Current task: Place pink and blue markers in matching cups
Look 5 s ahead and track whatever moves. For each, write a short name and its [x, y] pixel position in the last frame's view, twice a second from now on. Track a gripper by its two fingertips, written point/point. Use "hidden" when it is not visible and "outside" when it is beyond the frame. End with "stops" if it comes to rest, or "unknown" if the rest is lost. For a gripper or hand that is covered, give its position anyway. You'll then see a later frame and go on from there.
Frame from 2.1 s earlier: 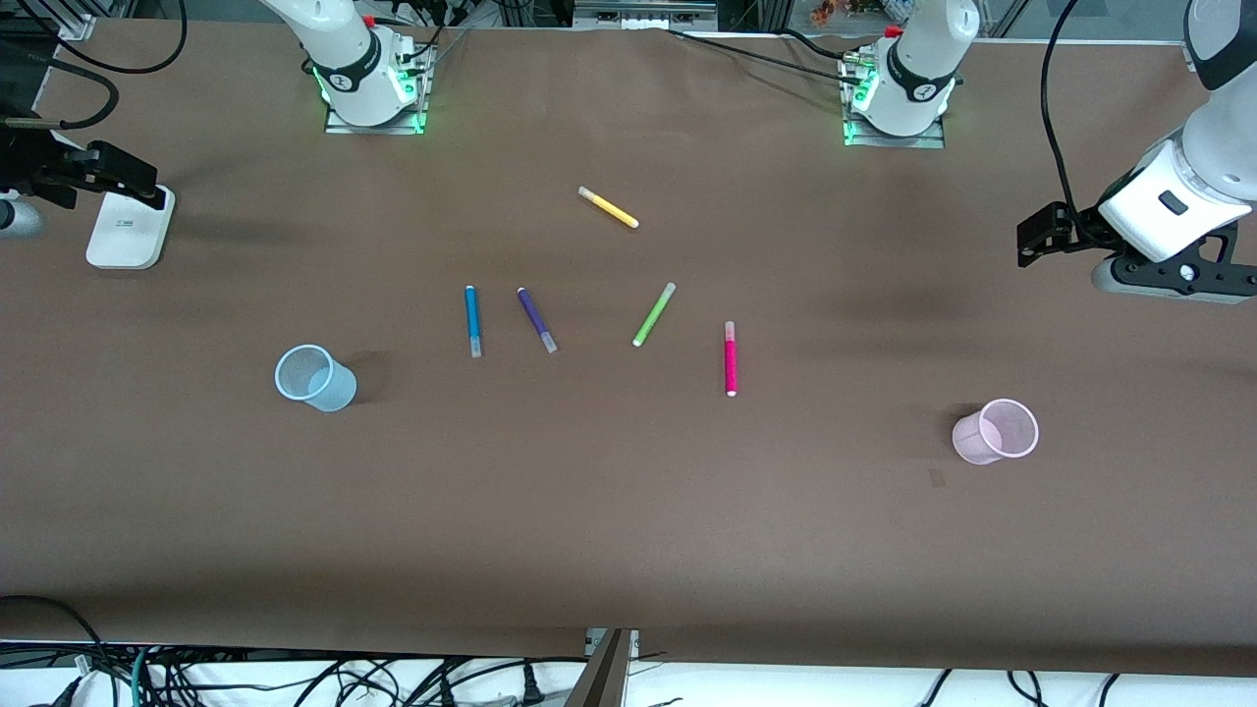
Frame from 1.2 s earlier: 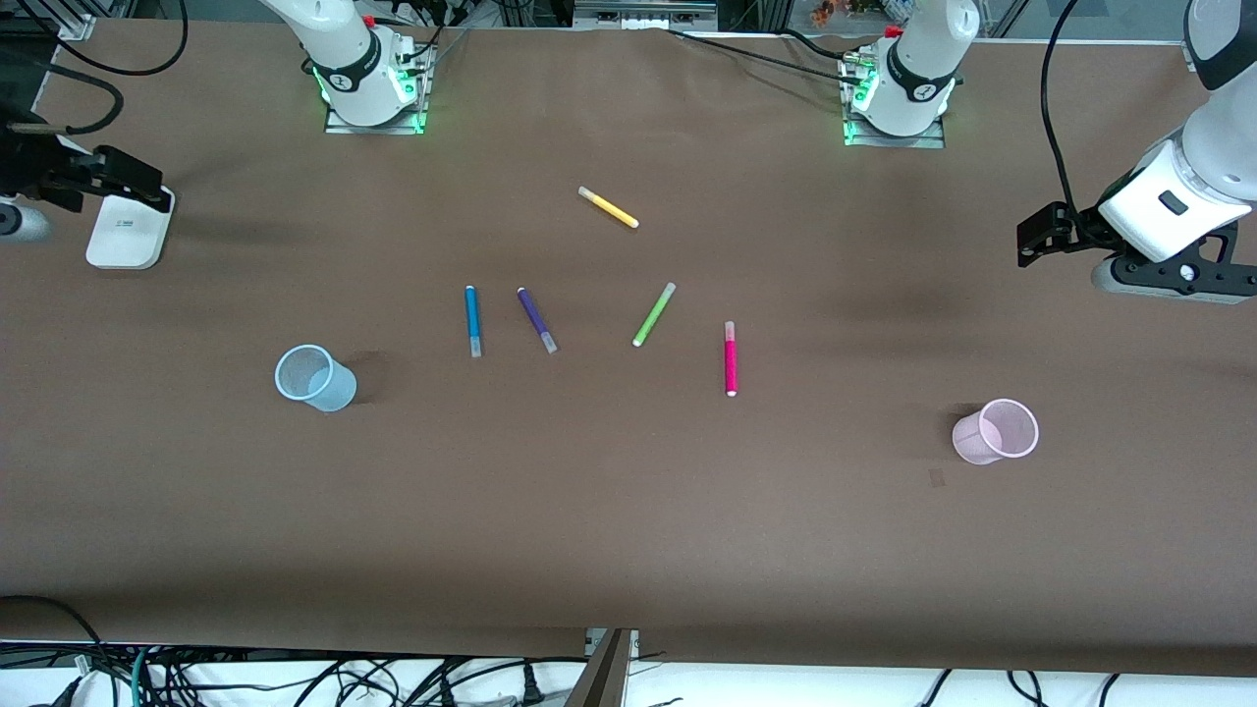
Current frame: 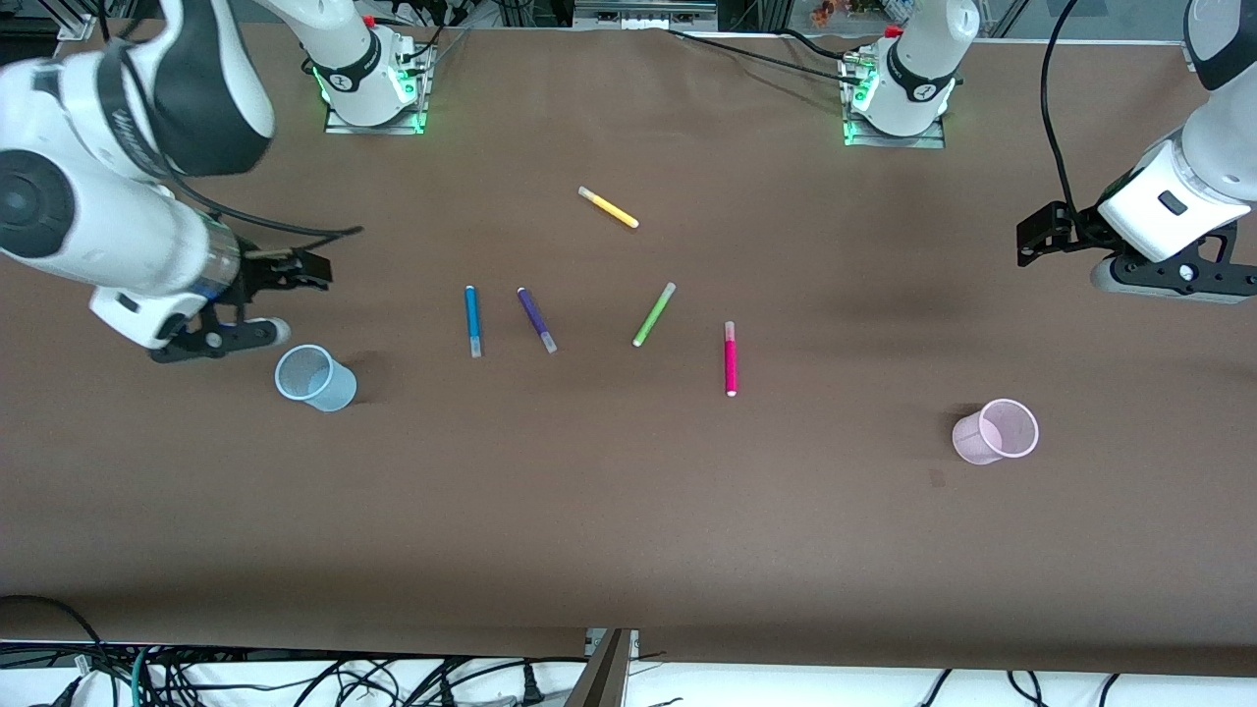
blue marker: [473, 320] [473, 320] [473, 320] [473, 320] [473, 320] [473, 320] [475, 325] [471, 330] hidden hidden [342, 371]
pink marker: [731, 357] [731, 357] [731, 357] [731, 357] [731, 357] [731, 357] [731, 361] [762, 361] [840, 363] [919, 389] [988, 412]
robot's left gripper: [1022, 259]/[1100, 267] [999, 261]/[1073, 271] [875, 298]/[939, 307] [743, 323]/[797, 328] [704, 325]/[754, 331] [713, 325]/[755, 330] [728, 327]/[738, 329] [757, 332]/[766, 334] [848, 309]/[858, 312] [973, 314]/[982, 321] [1061, 361]/[1069, 370]
robot's right gripper: [253, 297]/[323, 286] [327, 335]/[391, 323] [383, 341]/[441, 336] [412, 344]/[466, 343] [443, 348]/[494, 344] [460, 346]/[493, 343] [472, 345]/[481, 344] [462, 362]/[471, 361] [424, 361]/[434, 357] [382, 377]/[389, 369] [354, 379]/[359, 369]

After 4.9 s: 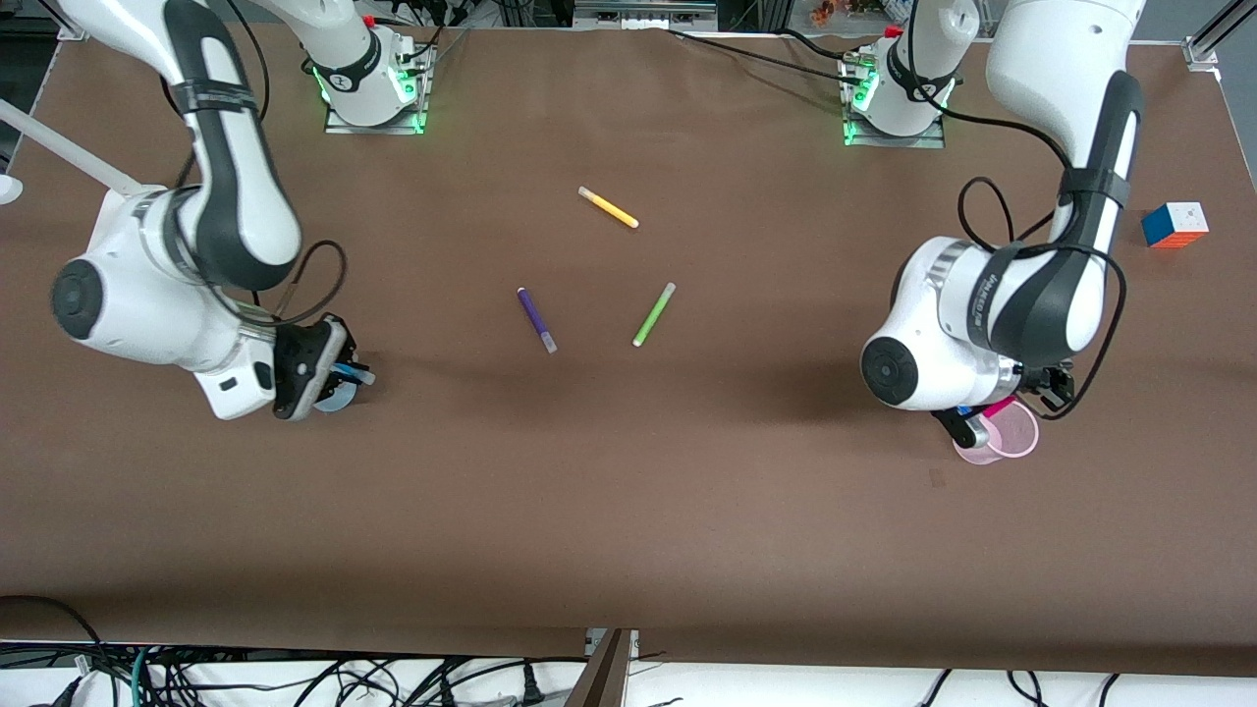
blue marker: [346, 371] [315, 367] [306, 364] [306, 362] [306, 364] [310, 381] stops
robot's left gripper: [1057, 355]/[1066, 364] [1084, 386]/[1092, 395] [1076, 391]/[1084, 400] [1066, 390]/[1076, 402] [1040, 376]/[1069, 408] [977, 357]/[1035, 391] [967, 361]/[1031, 383] [963, 359]/[1025, 379] [1009, 314]/[1080, 334] [1021, 252]/[1096, 274] [1012, 254]/[1087, 266]
robot's right gripper: [357, 380]/[362, 370] [323, 373]/[325, 362] [330, 371]/[331, 361] [321, 363]/[321, 353] [321, 361]/[322, 351] [302, 384]/[308, 335] [258, 387]/[274, 332] [220, 362]/[250, 323] [228, 327]/[283, 311] [207, 271]/[274, 270] [154, 201]/[224, 202]

